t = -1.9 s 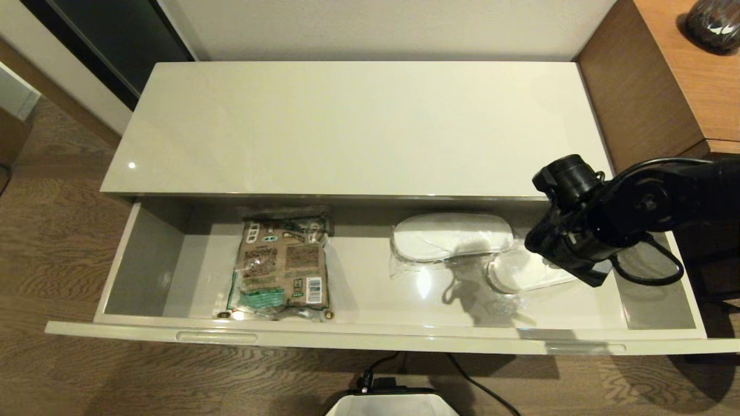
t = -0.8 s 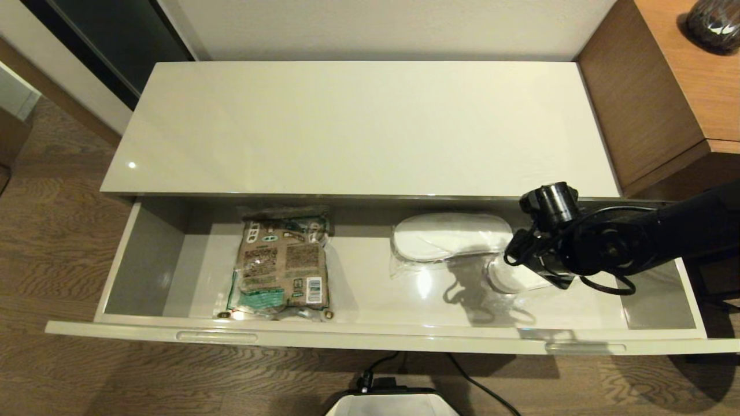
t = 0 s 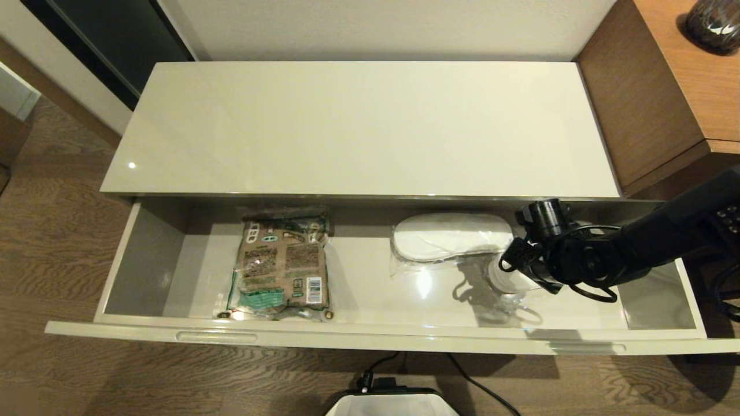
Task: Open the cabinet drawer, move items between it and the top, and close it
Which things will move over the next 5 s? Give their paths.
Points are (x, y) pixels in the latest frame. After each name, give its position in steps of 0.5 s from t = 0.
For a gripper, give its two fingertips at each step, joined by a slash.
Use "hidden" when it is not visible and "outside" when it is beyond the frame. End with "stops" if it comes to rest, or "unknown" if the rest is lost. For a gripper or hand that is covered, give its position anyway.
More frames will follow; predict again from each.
robot's right gripper: (518, 262)/(519, 262) (516, 265)/(517, 266) (520, 271)/(521, 271) (520, 267)/(521, 268) (528, 264)/(529, 265) (530, 265)/(531, 266) (531, 262)/(532, 263) (532, 263)/(533, 264) (524, 262)/(536, 270) (515, 257)/(544, 278) (511, 255)/(546, 281)

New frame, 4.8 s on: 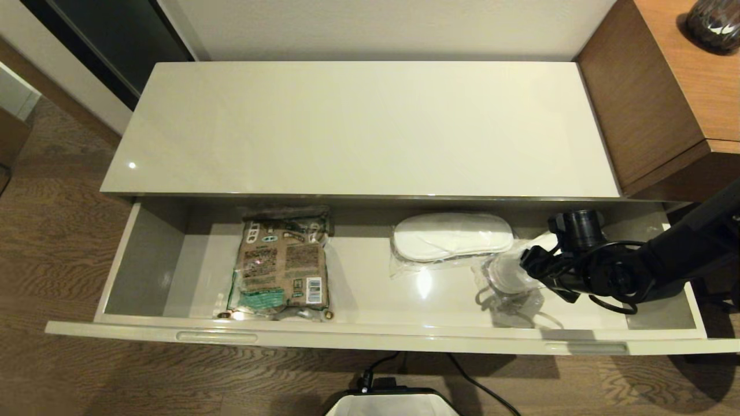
white slippers in plastic wrap: (548, 263) (548, 263) (548, 263) (548, 262) (547, 261) (549, 262) (553, 262) (556, 262) (561, 261) stops
white slippers in plastic wrap: (452, 239) (452, 239) (452, 239) (452, 239) (452, 239) (454, 241) (457, 243) (460, 243) (464, 245) stops
robot's right gripper: (512, 256)/(546, 280) (509, 254)/(546, 280) (505, 251)/(542, 278) (504, 251)/(541, 279) (504, 255)/(541, 282) (506, 259)/(543, 287) (512, 262)/(549, 290) (517, 262)/(553, 291) (521, 263)/(557, 291) (527, 268)/(551, 288) (528, 270)/(549, 287)

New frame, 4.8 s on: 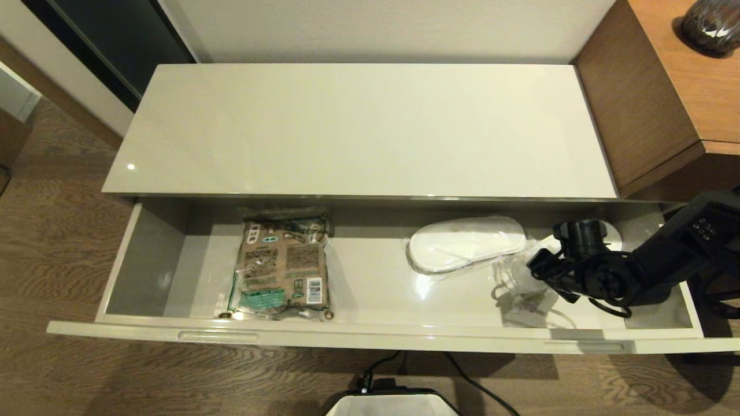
white slippers in plastic wrap: (563, 260) (563, 260) (563, 259) (560, 255) (565, 249) (582, 247) (617, 243) (651, 234) (660, 203) (670, 171) (660, 140)
robot's right gripper: (527, 269)/(550, 287) (529, 270)/(549, 286) (530, 270)/(548, 285) (531, 263)/(550, 277) (546, 251)/(567, 265) (571, 236)/(593, 251) (609, 223)/(634, 240) (639, 216)/(665, 234) (676, 203)/(703, 223) (700, 178)/(725, 199) (658, 100)/(681, 116)

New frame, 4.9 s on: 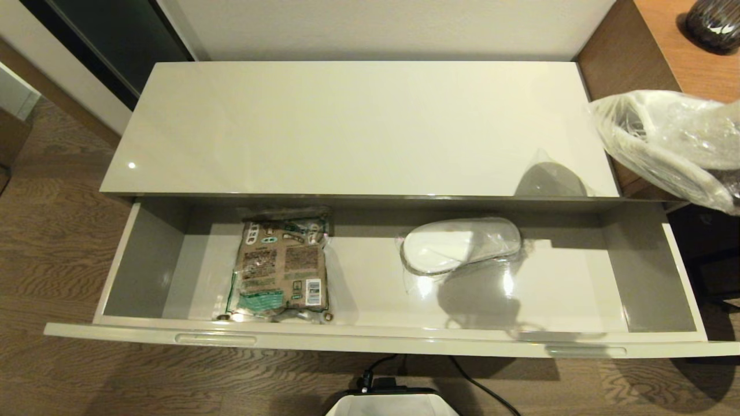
white slippers in plastic wrap: (678, 148) (611, 119) (562, 97) (562, 100) stops
robot's right gripper: (679, 124)/(703, 141) (589, 73)/(609, 82) (565, 93)/(596, 101) (568, 94)/(616, 105) (602, 69)/(666, 85) (718, 177)/outside outside outside outside outside outside

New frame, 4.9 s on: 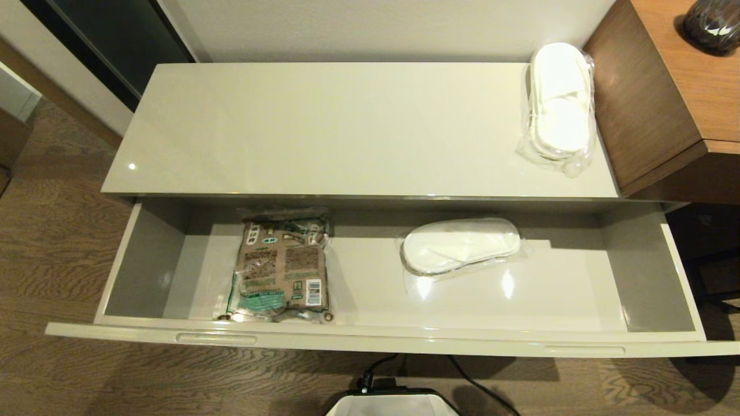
white slippers in plastic wrap: (461, 246) (461, 246) (461, 245) (460, 239) (459, 232) (458, 228) hidden hidden hidden hidden hidden
glossy white cabinet drawer: (395, 277) (395, 277) (395, 276) (395, 269) (395, 262) (394, 252) (394, 236) (393, 220) stops
robot's right gripper: outside (673, 413)/(675, 414) outside (630, 405)/(632, 406) (613, 385)/(615, 386) (606, 280)/(608, 281) (607, 242)/(608, 243) (638, 242)/(640, 244) outside outside outside

